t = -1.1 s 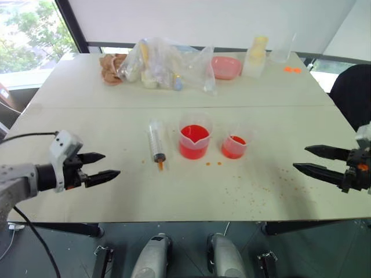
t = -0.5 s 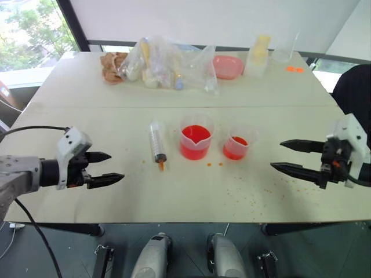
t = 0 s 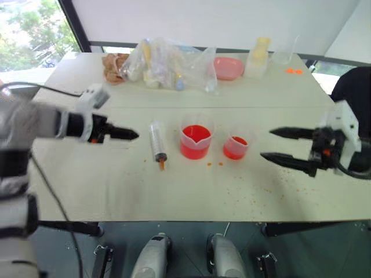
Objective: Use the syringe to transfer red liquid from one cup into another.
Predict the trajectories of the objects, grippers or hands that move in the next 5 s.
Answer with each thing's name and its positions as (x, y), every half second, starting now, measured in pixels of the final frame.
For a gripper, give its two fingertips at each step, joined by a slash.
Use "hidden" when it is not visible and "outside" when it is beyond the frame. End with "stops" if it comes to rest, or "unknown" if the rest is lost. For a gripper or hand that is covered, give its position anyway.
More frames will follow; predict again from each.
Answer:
clear syringe with orange tip: (157, 144) (157, 144) (154, 125) (151, 100) (186, 65) (211, 87) (207, 101) (206, 108) (206, 113) (206, 108) (210, 101)
left gripper: (139, 136)/(133, 132) (158, 139)/(149, 129) (162, 117)/(152, 111) (161, 87)/(152, 84) (198, 58)/(186, 51) (224, 85)/(210, 72) (220, 99)/(206, 86) (218, 106)/(205, 93) (217, 113)/(206, 100) (216, 111)/(204, 99) (219, 104)/(207, 91)
right gripper: (260, 153)/(269, 131) (225, 152)/(231, 122) (228, 152)/(234, 122) (240, 146)/(247, 118) (251, 85)/(270, 57) (239, 57)/(262, 28) (220, 71)/(234, 48) (218, 77)/(217, 69) (219, 84)/(218, 77) (221, 77)/(223, 67) (234, 76)/(255, 51)

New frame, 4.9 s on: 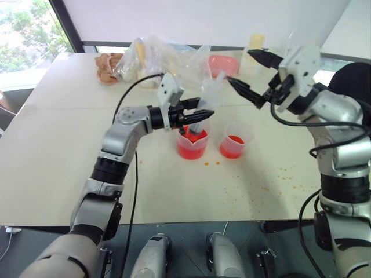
clear syringe with orange tip: (206, 108) (235, 51) (264, 92) (257, 106) (258, 106) (258, 107) (257, 112) (262, 93) (212, 24) (148, 118) (144, 143)
left gripper: (214, 112)/(203, 100) (250, 52)/(231, 38) (279, 96)/(263, 81) (269, 111)/(257, 96) (269, 111)/(257, 97) (271, 111)/(258, 96) (272, 111)/(259, 97) (277, 94)/(261, 81) (226, 1)/(210, 0) (156, 106)/(145, 100) (147, 122)/(137, 118)
right gripper: (227, 77)/(247, 52) (283, 68)/(311, 47) (300, 60)/(332, 36) (278, 71)/(305, 46) (276, 71)/(286, 60) (274, 75)/(277, 69) (272, 85)/(274, 77) (254, 114)/(279, 91) (268, 97)/(289, 68) (209, 160)/(211, 122) (205, 166)/(207, 131)

